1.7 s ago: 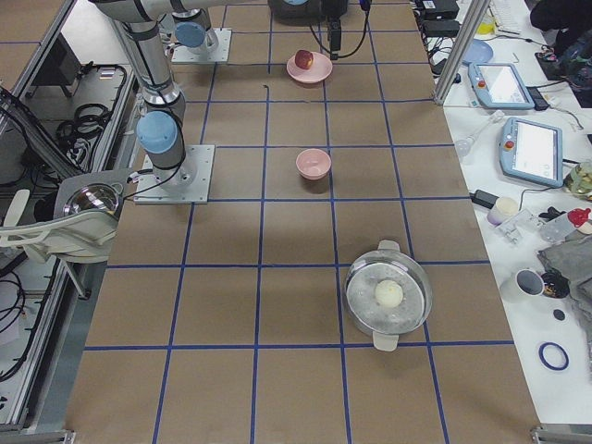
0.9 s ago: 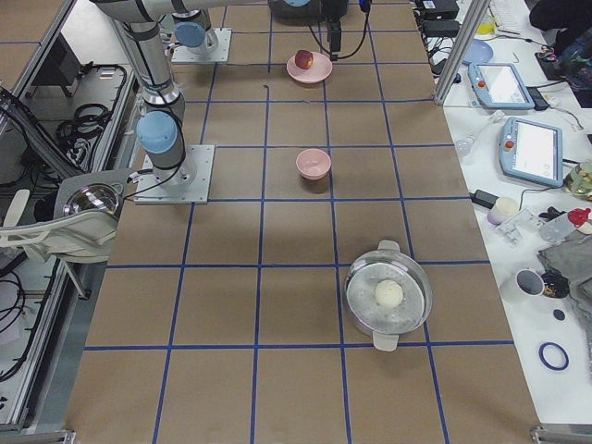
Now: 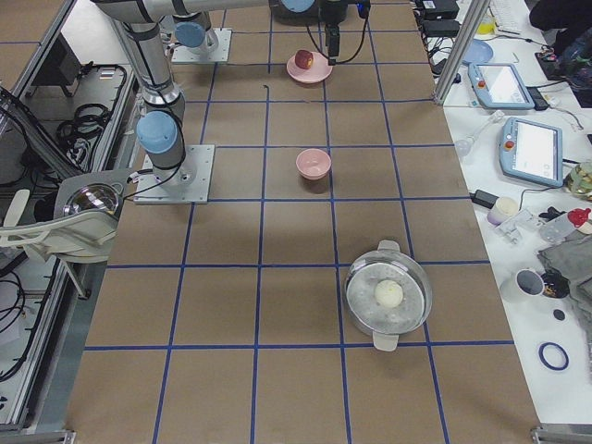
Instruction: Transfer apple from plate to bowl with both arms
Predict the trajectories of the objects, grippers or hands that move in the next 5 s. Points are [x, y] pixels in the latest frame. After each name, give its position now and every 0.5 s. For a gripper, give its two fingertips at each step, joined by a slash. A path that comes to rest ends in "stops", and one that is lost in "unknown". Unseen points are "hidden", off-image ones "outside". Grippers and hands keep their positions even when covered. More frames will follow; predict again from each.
small pink bowl: [314, 164] [314, 164] [314, 164] [314, 164] [314, 164] [314, 164] [314, 164] [314, 163] [314, 147] [315, 131] [315, 121]
left gripper: outside outside outside outside outside outside outside [297, 41]/[314, 49] [297, 46]/[312, 55] [296, 52]/[311, 60] [299, 53]/[312, 61]
right gripper: [332, 66]/[332, 62] [332, 65]/[332, 62] [333, 65]/[333, 61] [336, 82]/[336, 79] [340, 108]/[340, 104] [338, 134]/[338, 129] [326, 157]/[326, 152] [314, 179]/[314, 173] [314, 161]/[314, 156] [314, 144]/[314, 140] [315, 123]/[316, 120]

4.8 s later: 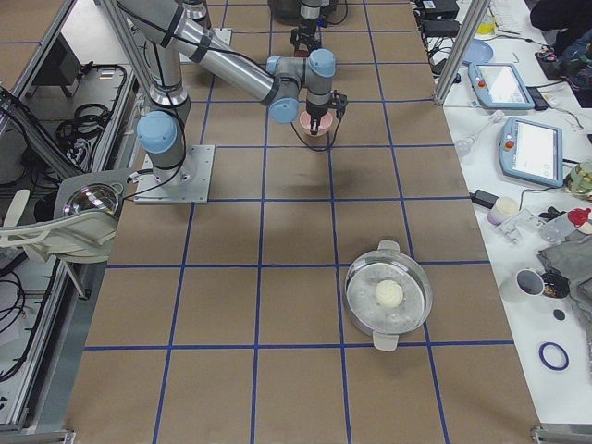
red apple: hidden hidden hidden [316, 47] [314, 66] [312, 89] [310, 106] [310, 111] stops
left gripper: [296, 55]/[311, 63] [302, 51]/[314, 59] [307, 47]/[318, 55] [312, 44]/[321, 52] [310, 63]/[318, 71] [309, 85]/[316, 93] [308, 102]/[314, 110] outside outside outside outside
right gripper: [314, 134]/[314, 130] [316, 110]/[317, 106] [319, 86]/[320, 82] [322, 63]/[322, 59] stops

